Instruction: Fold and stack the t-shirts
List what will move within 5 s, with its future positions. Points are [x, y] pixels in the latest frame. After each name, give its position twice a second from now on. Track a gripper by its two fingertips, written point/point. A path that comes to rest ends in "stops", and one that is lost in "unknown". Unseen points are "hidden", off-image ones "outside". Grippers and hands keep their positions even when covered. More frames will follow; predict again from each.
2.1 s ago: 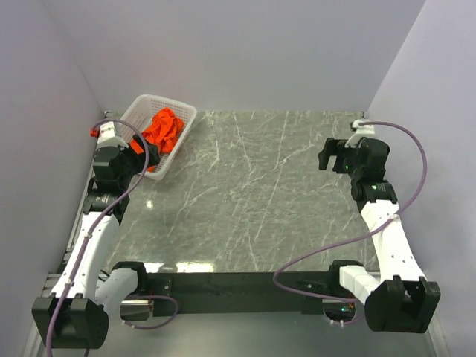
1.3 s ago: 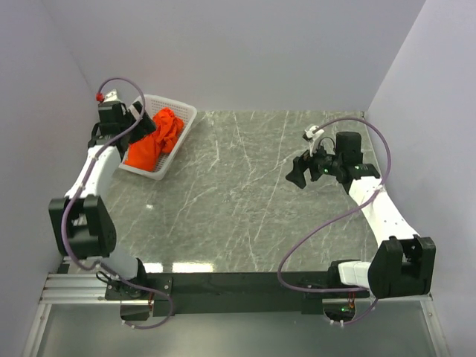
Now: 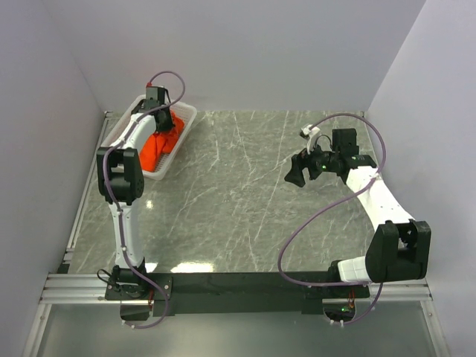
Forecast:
orange t-shirt: [155, 138] [165, 105] [199, 97] [209, 108] [210, 119] [210, 117] [210, 116] [210, 117] [210, 117] [226, 124] [277, 130]
robot's left gripper: [170, 129]/[170, 129] [170, 57]/[170, 57] [192, 12]/[192, 12] [209, 24]/[209, 24] [209, 34]/[209, 34] [211, 35]/[211, 35] [211, 33]/[211, 33] [209, 35]/[209, 35] [207, 36]/[207, 36] [201, 46]/[201, 46] [228, 56]/[228, 56]
robot's right gripper: [285, 178]/[299, 165] [287, 167]/[299, 152] [286, 135]/[297, 113] [260, 130]/[268, 106] [236, 160]/[240, 141] [225, 166]/[231, 149] [229, 176]/[233, 155] [221, 170]/[224, 158] [225, 152]/[225, 152] [266, 133]/[266, 133] [327, 90]/[327, 90]

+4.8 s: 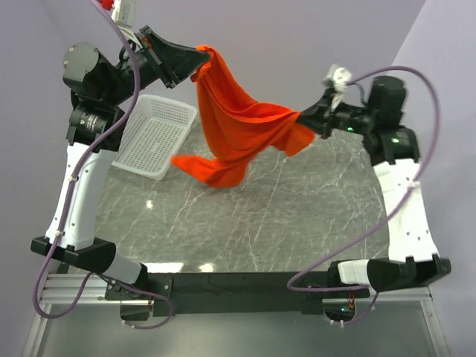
orange t-shirt: [237, 128] [315, 135] [276, 177] [265, 195] [262, 198] [262, 199] [261, 200] [250, 204] [242, 209] [242, 209] [251, 204]
robot's left gripper: [209, 54]/[209, 54] [236, 58]/[236, 58] [230, 134]/[230, 134] [201, 166]/[208, 164] [179, 150]/[202, 145] [168, 153]/[191, 147] [169, 155]/[192, 148] [173, 155]/[196, 149] [183, 178]/[202, 173] [183, 179]/[202, 175] [185, 182]/[203, 178]
robot's right gripper: [293, 117]/[293, 117] [345, 83]/[345, 83] [297, 136]/[297, 136] [267, 144]/[267, 144] [261, 166]/[273, 152] [261, 189]/[272, 180] [251, 196]/[251, 196] [243, 224]/[242, 210] [278, 177]/[288, 171] [285, 181]/[291, 178] [318, 157]/[318, 157]

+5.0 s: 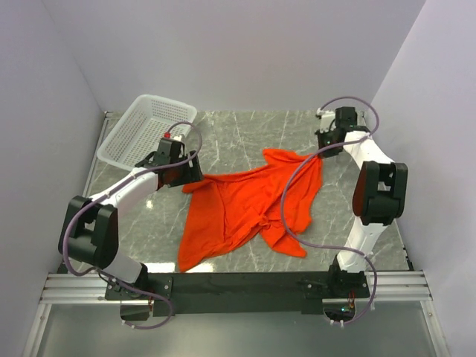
orange t-shirt: [251, 205] [269, 188] [269, 189] [269, 189] [269, 182] [271, 142] [274, 96] [274, 124] [277, 192] [278, 195] [278, 197]
robot's left gripper: [185, 182]/[203, 178] [190, 171]/[207, 169] [199, 160]/[212, 161] [199, 170]/[206, 171] [202, 173]/[203, 174] [207, 131]/[207, 131] [190, 53]/[190, 53] [197, 128]/[197, 128] [207, 215]/[207, 215] [182, 214]/[201, 212] [207, 167]/[222, 165]
robot's right gripper: [318, 157]/[318, 157] [326, 124]/[326, 124] [321, 137]/[321, 137] [322, 138]/[322, 138] [321, 138]/[321, 138] [322, 117]/[322, 117] [365, 34]/[365, 34] [340, 162]/[340, 162] [331, 222]/[331, 222] [333, 219]/[343, 201] [323, 156]/[339, 155]

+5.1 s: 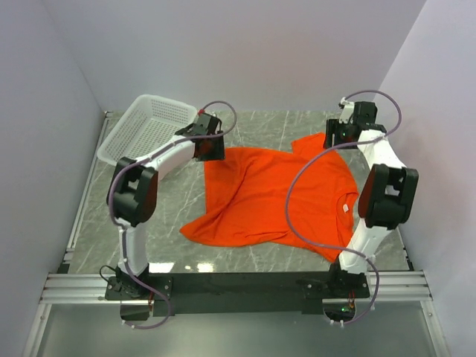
orange t-shirt: [278, 197] [278, 197] [278, 197] [278, 197] [278, 197] [277, 195] [270, 182] [268, 179] stops
robot's left gripper: [208, 160]/[222, 159] [204, 151]/[215, 150] [205, 154]/[212, 154] [210, 154]/[210, 154] [211, 155]/[211, 155] [211, 154]/[211, 154] [203, 127]/[203, 127] [201, 128]/[212, 125] [196, 169]/[209, 167] [186, 211]/[198, 206] [183, 219]/[194, 214]
robot's right gripper: [324, 147]/[340, 147] [321, 144]/[336, 145] [320, 143]/[334, 144] [323, 139]/[337, 140] [321, 139]/[335, 138] [324, 141]/[324, 141] [325, 122]/[325, 122] [315, 121]/[333, 117] [317, 204]/[325, 192] [323, 202]/[337, 197] [324, 200]/[333, 198]

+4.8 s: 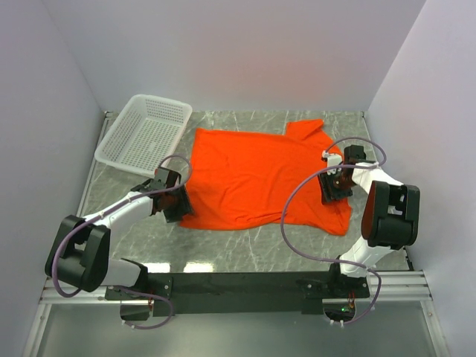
orange t-shirt: [268, 179] [268, 179] [268, 179] [268, 179] [268, 179] [268, 179] [268, 179] [268, 187] [268, 194] stops
robot's left gripper: [183, 219]/[194, 213] [184, 219]/[194, 214] [184, 218]/[194, 214] [181, 203]/[195, 197] [195, 153]/[208, 148] [199, 148]/[209, 144] [198, 150]/[203, 148] [197, 171]/[198, 171] [189, 188]/[201, 185] [186, 172]/[197, 169] [189, 167]/[194, 166]
robot's right gripper: [323, 202]/[334, 200] [325, 195]/[331, 194] [327, 196]/[327, 196] [326, 187]/[336, 184] [332, 154]/[346, 155] [332, 152]/[346, 154] [337, 156]/[339, 156] [344, 173]/[344, 173] [338, 183]/[350, 185] [318, 145]/[329, 145] [314, 145]/[325, 147]

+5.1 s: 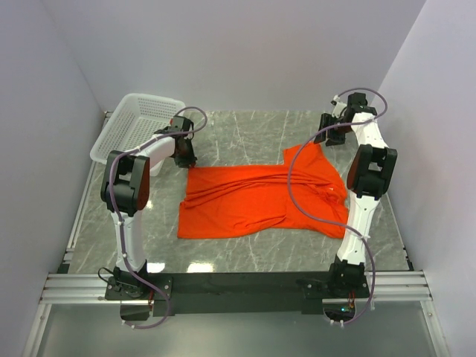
orange t-shirt: [267, 196] [267, 196] [267, 196] [267, 192] [271, 159] [289, 101] [283, 130] [262, 181] [259, 187] [257, 189] [257, 182]
robot's left gripper: [190, 167]/[194, 166] [193, 167]/[193, 167] [193, 167]/[193, 167] [195, 157]/[195, 157] [192, 104]/[192, 104] [114, 12]/[114, 12] [66, 12]/[66, 12] [170, 94]/[170, 94] [194, 131]/[194, 131] [193, 117]/[193, 117] [193, 113]/[193, 113]
robot's right gripper: [314, 143]/[324, 145] [310, 142]/[319, 145] [313, 142]/[313, 142] [313, 136]/[313, 136] [333, 84]/[333, 84] [446, 9]/[446, 9] outside [363, 111]/[363, 111] [329, 137]/[329, 137] [328, 111]/[328, 111] [323, 100]/[323, 100]

